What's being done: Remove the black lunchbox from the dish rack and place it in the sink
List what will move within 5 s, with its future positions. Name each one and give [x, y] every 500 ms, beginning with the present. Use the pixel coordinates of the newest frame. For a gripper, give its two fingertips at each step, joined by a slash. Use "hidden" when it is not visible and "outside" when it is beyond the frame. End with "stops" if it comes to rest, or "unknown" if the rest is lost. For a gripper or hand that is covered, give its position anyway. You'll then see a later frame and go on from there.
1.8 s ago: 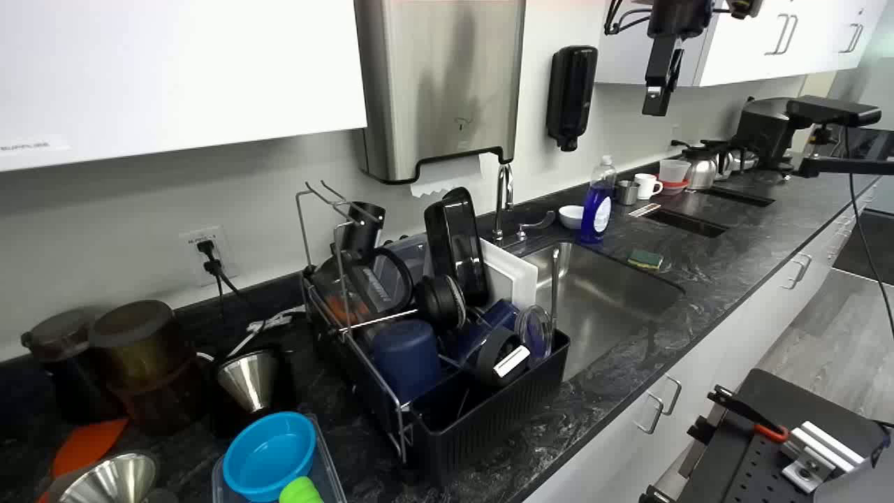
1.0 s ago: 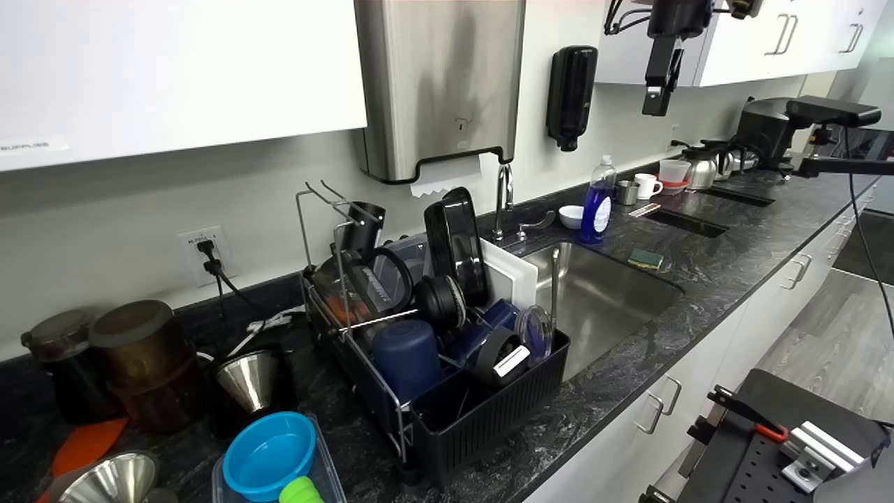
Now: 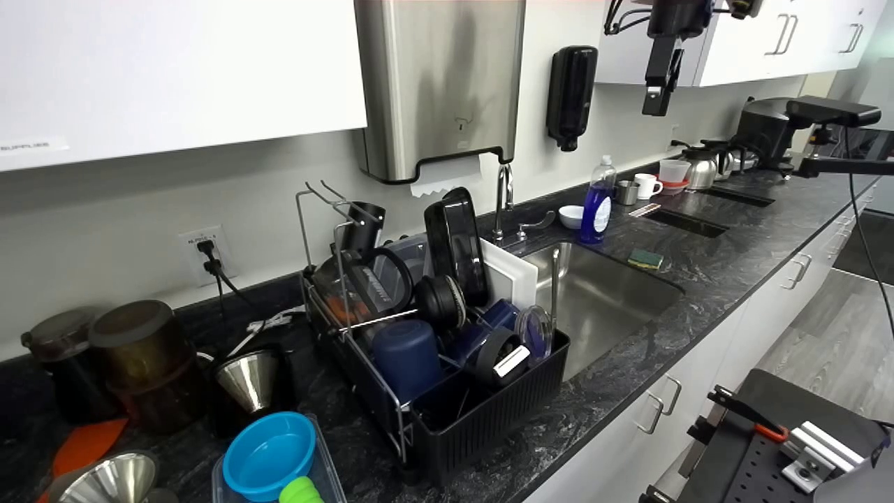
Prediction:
gripper: [656, 116]/[649, 115] [642, 123]/[635, 118] [622, 144]/[615, 135] [608, 163]/[597, 151] [582, 174]/[569, 158] [557, 194]/[543, 176] [537, 194]/[525, 176] [521, 187]/[507, 166] [507, 198]/[493, 180] [497, 207]/[485, 192] [486, 211]/[477, 198]

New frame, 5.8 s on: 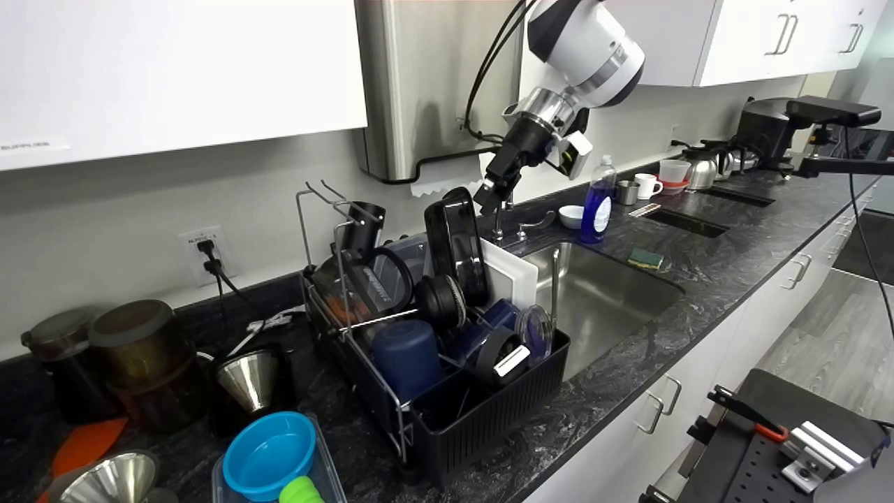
black lunchbox: [457, 249] [457, 249] [457, 249] [457, 249] [457, 249] [457, 249] [455, 249] [454, 249] [452, 242] [447, 230] [443, 219]
gripper: [482, 215]/[477, 204] [479, 231]/[483, 228] [469, 216]/[479, 217] [469, 209]/[487, 209] [469, 211]/[489, 212] [466, 217]/[486, 218] [458, 225]/[472, 228] [458, 231]/[461, 232] [457, 228]/[459, 229] [451, 211]/[452, 211] [449, 201]/[450, 202]

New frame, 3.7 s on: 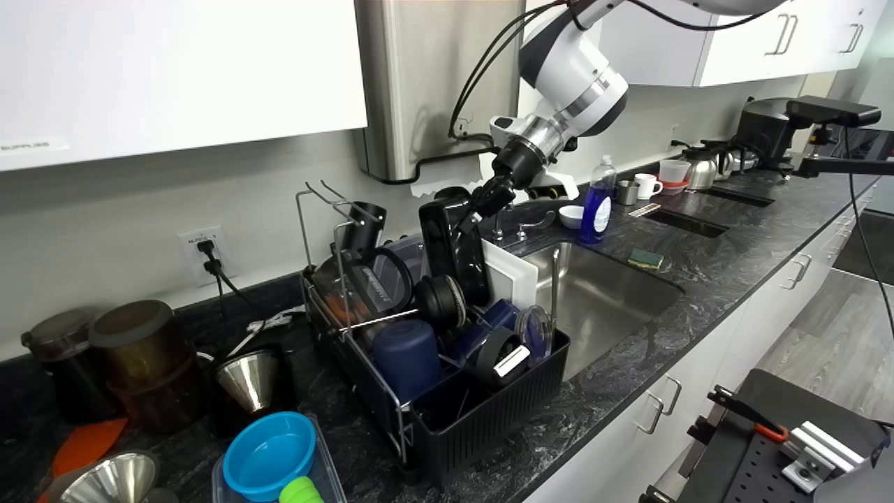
black lunchbox: [454, 249] [450, 237] [445, 225] [442, 213] [449, 194] [456, 178] [469, 169] [499, 163] [522, 162] [541, 176] [561, 196]
gripper: [459, 232]/[460, 232] [454, 221]/[455, 221] [449, 205]/[451, 205] [449, 194]/[450, 195] [455, 172]/[457, 172] [464, 163]/[466, 163] [473, 154]/[475, 154] [497, 142]/[498, 142] [509, 140]/[509, 139] [528, 148]/[528, 148] [544, 166]/[543, 165]

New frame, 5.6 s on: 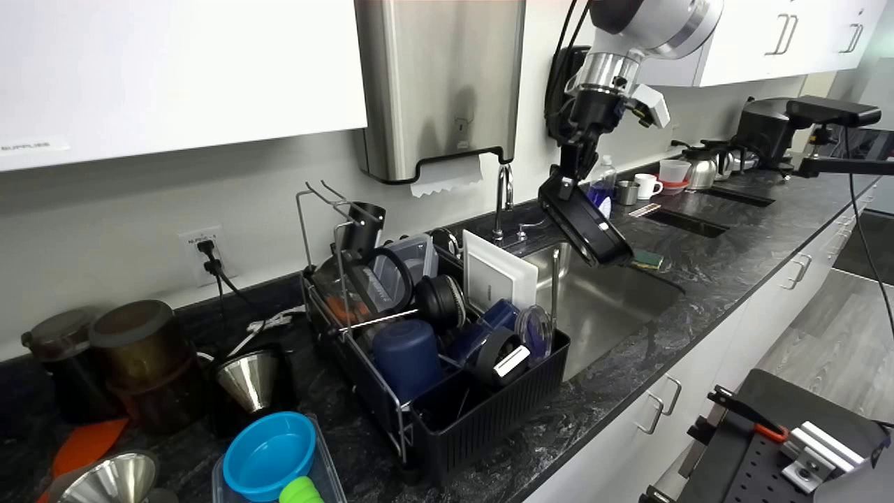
black lunchbox: [584, 221] [590, 232] [597, 244] [603, 253] [608, 256] [619, 259] [619, 259] [613, 258] [608, 261] stops
gripper: [563, 200]/[562, 199] [565, 225]/[564, 225] [575, 231]/[574, 231] [584, 239]/[582, 239] [588, 241]/[587, 242] [602, 245]/[601, 246] [605, 246]/[604, 247] [600, 245]/[599, 246] [594, 248]/[593, 249] stops

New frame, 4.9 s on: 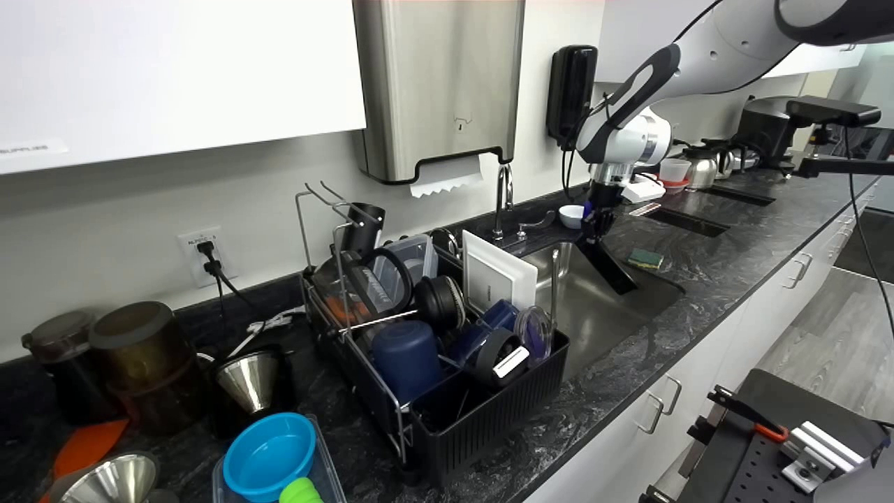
black lunchbox: [605, 264] [602, 268] [604, 274] [607, 281] [607, 283] [605, 287] [605, 290] [603, 293] [597, 296] [590, 301] [589, 306]
gripper: [591, 251]/[590, 251] [589, 253]/[588, 253] [588, 268]/[587, 269] [588, 275]/[587, 276] [585, 278]/[584, 279] [584, 285]/[584, 286] [585, 288]/[584, 290] [587, 295]/[586, 296] [578, 297]/[578, 298] [571, 303]/[570, 305] [571, 313]/[571, 315]

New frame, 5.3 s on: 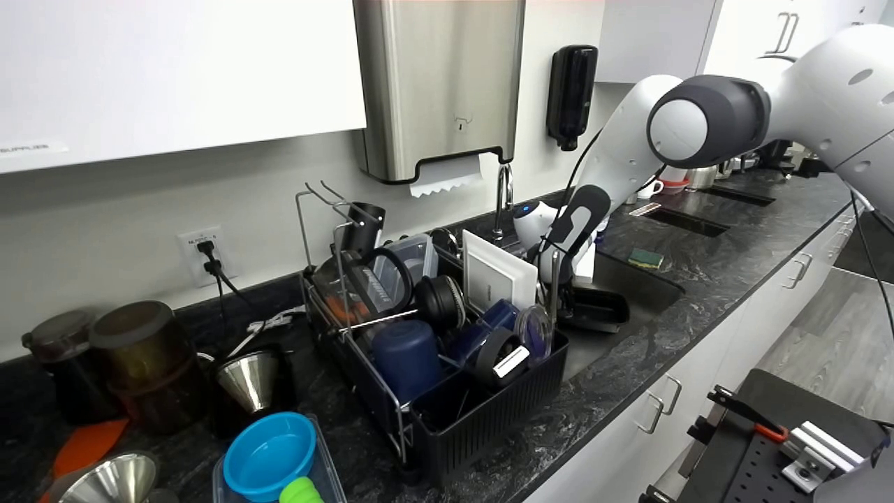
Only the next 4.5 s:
gripper: [572, 313]/[571, 320] [571, 302]/[568, 321] [572, 272]/[562, 292] [580, 273]/[566, 291] [580, 264]/[564, 281] [587, 252]/[570, 267] [591, 240]/[573, 255] stops

